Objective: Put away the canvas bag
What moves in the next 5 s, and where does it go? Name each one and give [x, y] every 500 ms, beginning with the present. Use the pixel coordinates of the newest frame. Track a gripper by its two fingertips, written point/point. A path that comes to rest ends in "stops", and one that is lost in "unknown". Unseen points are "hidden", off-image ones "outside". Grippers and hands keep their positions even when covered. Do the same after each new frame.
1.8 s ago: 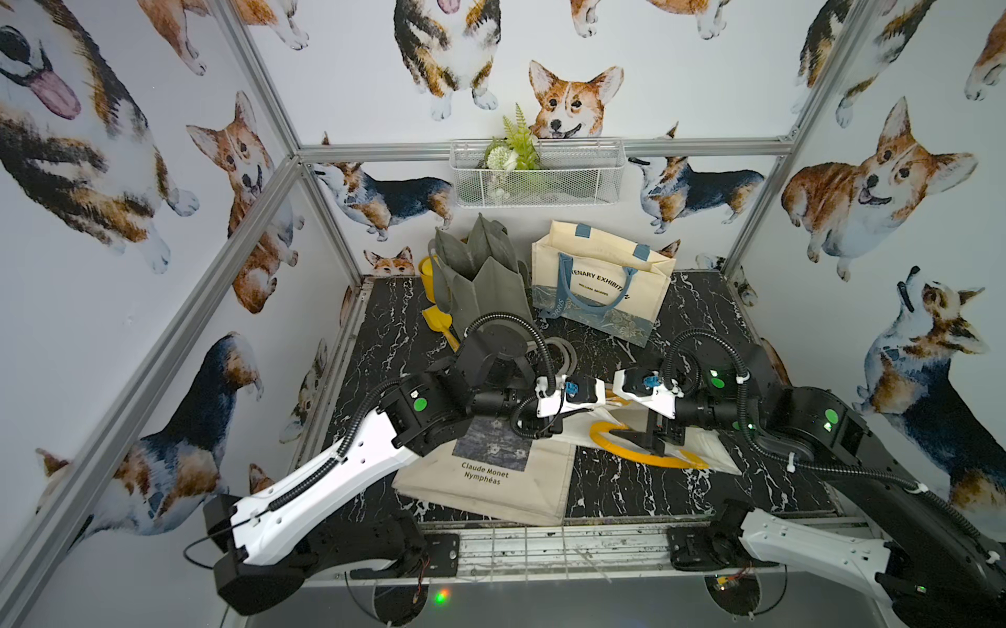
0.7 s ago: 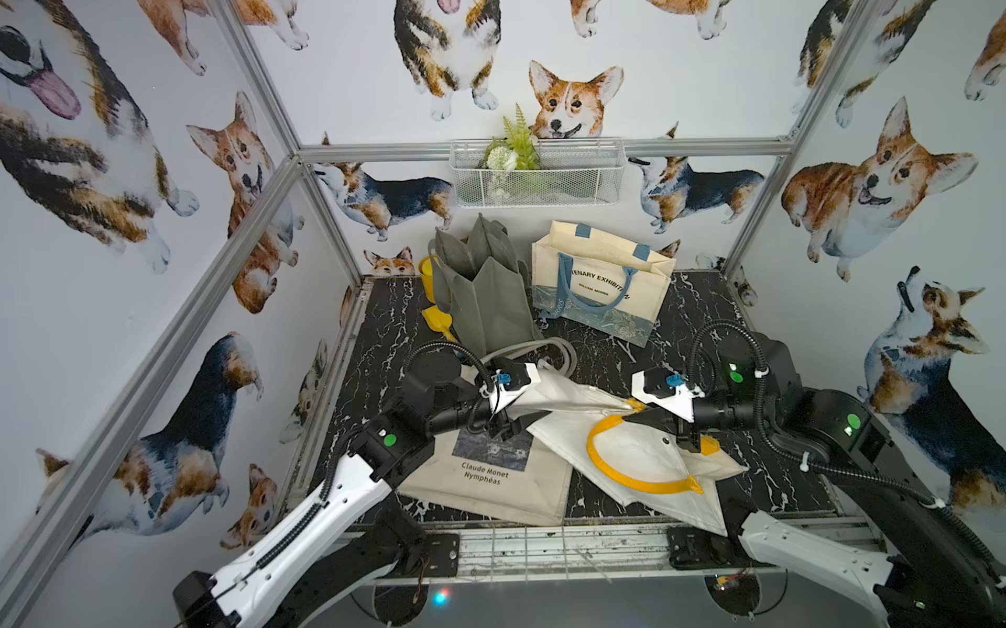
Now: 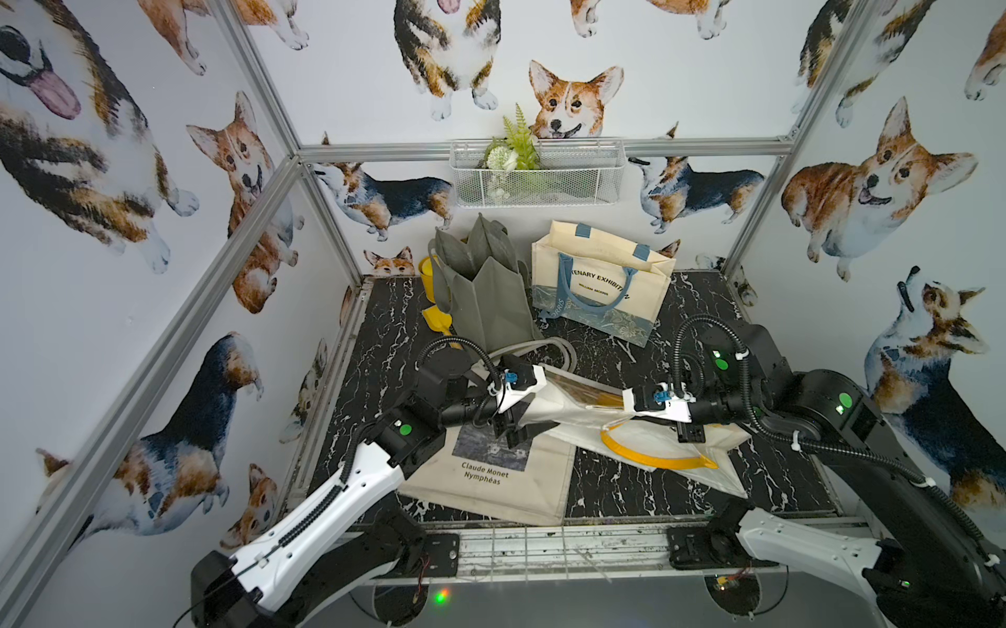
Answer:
white canvas bag with yellow handles: [638, 435] [641, 430] [646, 430] [603, 398] [574, 382] [556, 391] [546, 411] [537, 416] [528, 407] [509, 430] [509, 429]
robot's left gripper: [544, 369]/[557, 420] [558, 378]/[565, 428] [563, 409]/[563, 410] [548, 398]/[549, 400] [518, 386]/[518, 386] [501, 400]/[502, 399] [481, 421]/[482, 420] [475, 418]/[476, 417] [465, 409]/[466, 409] [443, 425]/[444, 424] [421, 420]/[440, 416]
robot's right gripper: [628, 415]/[627, 408] [628, 408]/[627, 402] [630, 393]/[630, 387] [623, 378]/[635, 349] [629, 374]/[650, 346] [619, 400]/[642, 396] [613, 410]/[632, 417] [596, 411]/[599, 414] [590, 411]/[592, 411] [576, 430]/[578, 431] [550, 441]/[556, 441]

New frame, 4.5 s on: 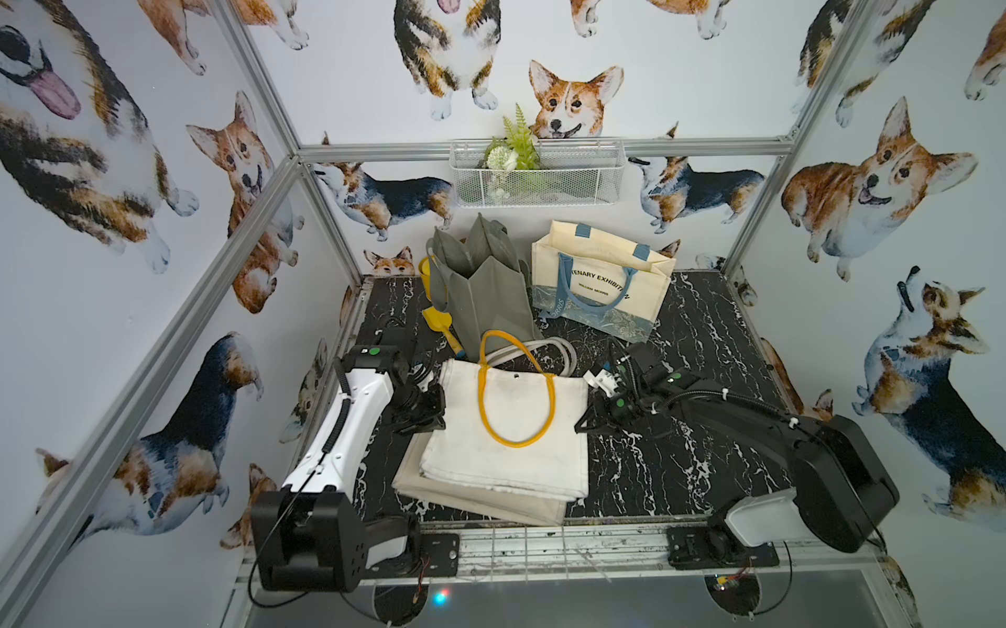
beige Claude Monet tote bag: [495, 444] [495, 444] [495, 444] [495, 444] [495, 444] [495, 444] [495, 444] [511, 444] [520, 445] stops
robot's left gripper: [443, 425]/[444, 424] [421, 420]/[440, 416] [421, 418]/[450, 408] [458, 439]/[481, 430] [446, 412]/[480, 406] [409, 412]/[437, 393] [417, 419]/[443, 399] [420, 426]/[445, 405] [436, 388]/[465, 382] [463, 313]/[495, 317] [475, 294]/[504, 297]
robot's right gripper: [576, 430]/[578, 430] [550, 441]/[556, 441] [556, 444]/[567, 444] [576, 415]/[588, 414] [577, 428]/[599, 426] [572, 406]/[587, 409] [581, 401]/[583, 401] [586, 376]/[587, 376] [591, 370]/[606, 367] [570, 410]/[586, 403] [580, 417]/[597, 411]

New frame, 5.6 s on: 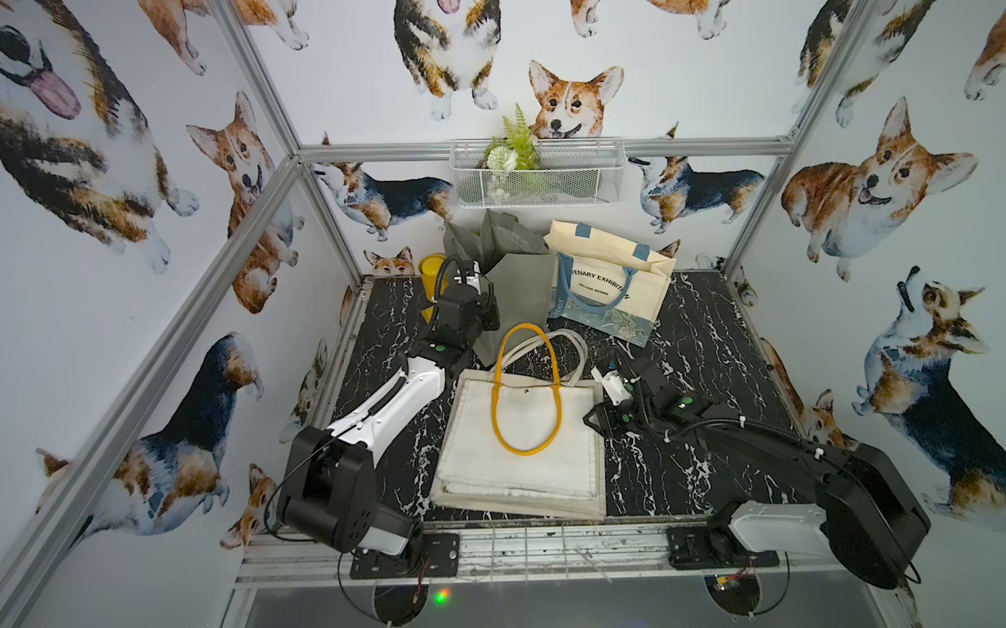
grey-green canvas bag: [498, 283] [478, 278] [444, 288] [427, 287] [452, 305] [481, 325] [497, 336] [489, 328] [479, 339] [476, 341] [474, 347]
robot's left gripper: [483, 293]/[484, 293] [460, 269]/[462, 269] [431, 272]/[432, 272] [415, 264]/[417, 264] [472, 297]/[473, 297] [499, 317]/[500, 317] [498, 325]/[499, 325] [508, 324]/[509, 325] [492, 345]/[496, 346] [459, 368]/[481, 369] [472, 364]/[484, 366]
robot's right gripper: [585, 421]/[600, 415] [580, 414]/[596, 407] [572, 396]/[588, 387] [557, 377]/[574, 367] [554, 372]/[575, 351] [556, 374]/[576, 356] [529, 374]/[541, 358] [510, 382]/[522, 359] [515, 364]/[535, 345] [515, 350]/[523, 341] [510, 339]/[511, 338]

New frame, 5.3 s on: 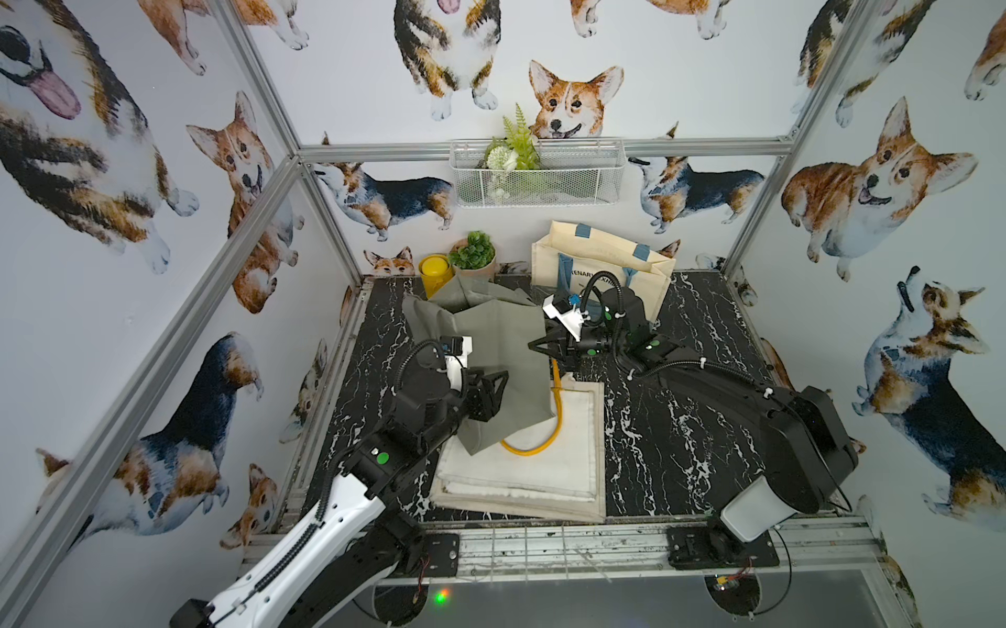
grey-green canvas bag: [481, 360] [483, 365] [484, 371] [486, 377] [487, 376] [488, 375] [488, 374] [485, 376] [484, 378] [485, 381] [489, 393]
robot's left gripper: [483, 367]/[506, 372] [475, 353]/[506, 360] [479, 346]/[512, 355] [490, 335]/[523, 345] [411, 314]/[452, 309] [412, 351]/[439, 337] [410, 323]/[437, 307] [424, 324]/[438, 314] [433, 329]/[443, 323] [450, 333]/[450, 333] [483, 337]/[485, 336]
robot's right gripper: [529, 346]/[530, 345] [531, 377]/[534, 364] [520, 377]/[527, 358] [510, 373]/[523, 350] [517, 363]/[531, 338] [529, 331]/[540, 309] [542, 306]/[545, 293] [552, 309]/[560, 289] [531, 309]/[543, 299] [510, 326]/[522, 314] [490, 351]/[500, 337]

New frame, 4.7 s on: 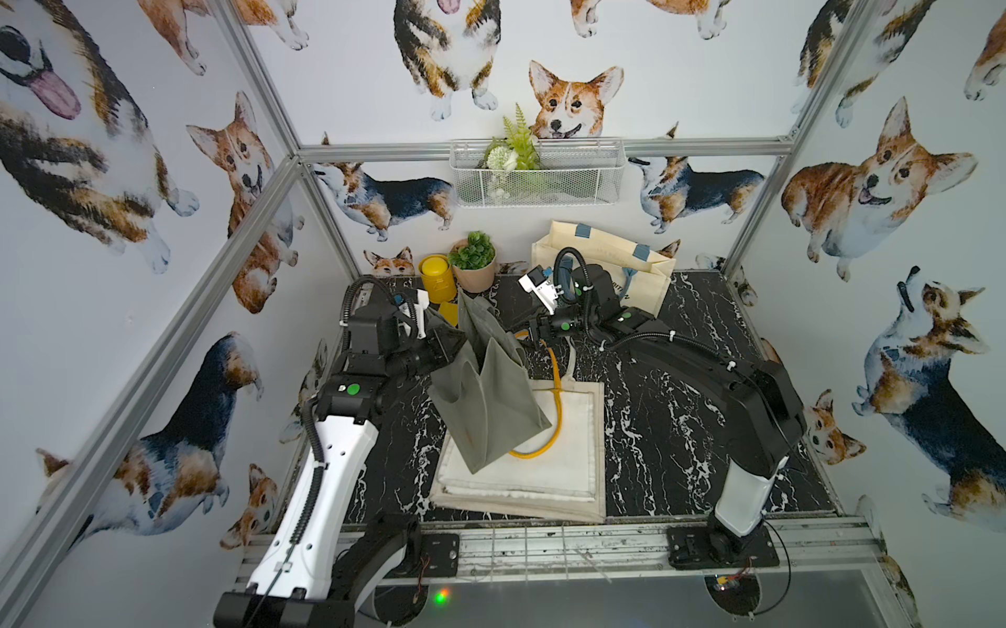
grey-green canvas bag: [487, 386] [489, 394] [490, 393] [499, 376] [492, 376] [484, 369] [506, 374] [534, 383] [563, 392] [570, 400] [572, 407]
robot's left gripper: [464, 333]/[465, 333] [474, 334]/[493, 330] [479, 339]/[493, 335] [467, 324]/[468, 323] [450, 323]/[451, 321] [445, 317]/[446, 316] [428, 322]/[446, 306] [438, 296]/[474, 323] [523, 317]/[538, 367] [528, 327]/[545, 374] [540, 340]/[550, 371]
robot's right gripper: [501, 336]/[512, 323] [488, 357]/[496, 342] [489, 366]/[492, 349] [527, 369]/[534, 337] [513, 422]/[517, 373] [490, 397]/[504, 358] [517, 359]/[518, 356] [561, 345]/[561, 342] [573, 357]/[573, 353] [579, 367]/[579, 364] [579, 370]/[579, 367]

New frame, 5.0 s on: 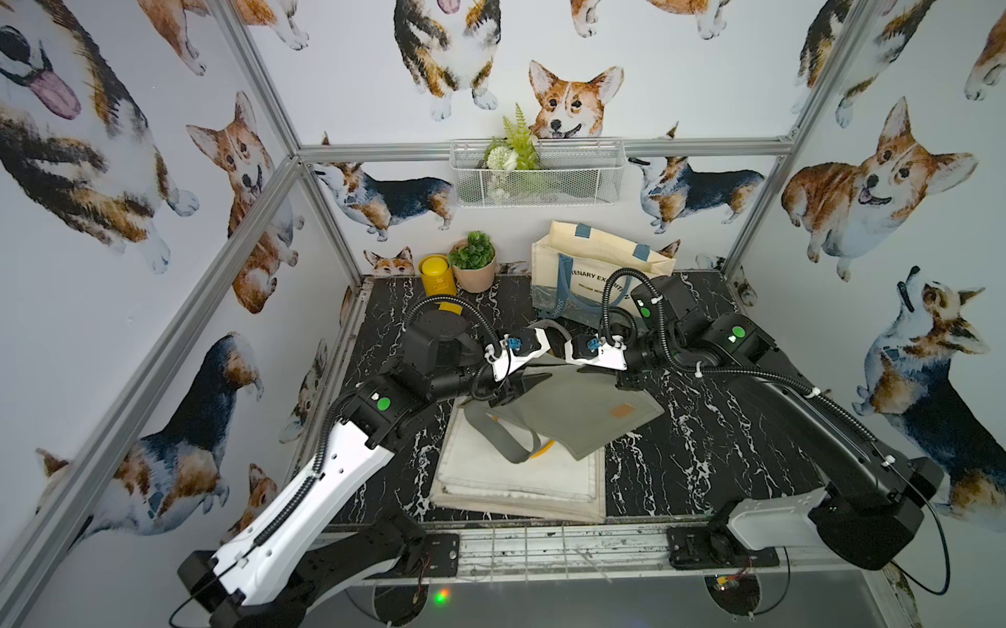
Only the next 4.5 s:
grey-green canvas bag: [572, 407] [575, 399] [566, 391] [573, 378] [589, 382] [593, 385] [592, 387] [580, 383] [578, 374] [583, 382]
robot's left gripper: [540, 340]/[550, 371] [543, 346]/[544, 349] [528, 333]/[530, 336] [519, 322]/[528, 339] [567, 336]/[575, 381] [602, 333]/[606, 377] [592, 355]/[592, 356] [560, 352]/[561, 354] [597, 329]/[606, 374] [635, 341]/[635, 344]
robot's right gripper: [579, 370]/[579, 367] [587, 384]/[588, 355] [607, 386]/[613, 359] [624, 368]/[625, 365] [640, 371]/[641, 368] [641, 374]/[642, 370] [639, 386]/[644, 364] [629, 385]/[636, 361] [629, 355]/[630, 353] [636, 362]/[637, 360]

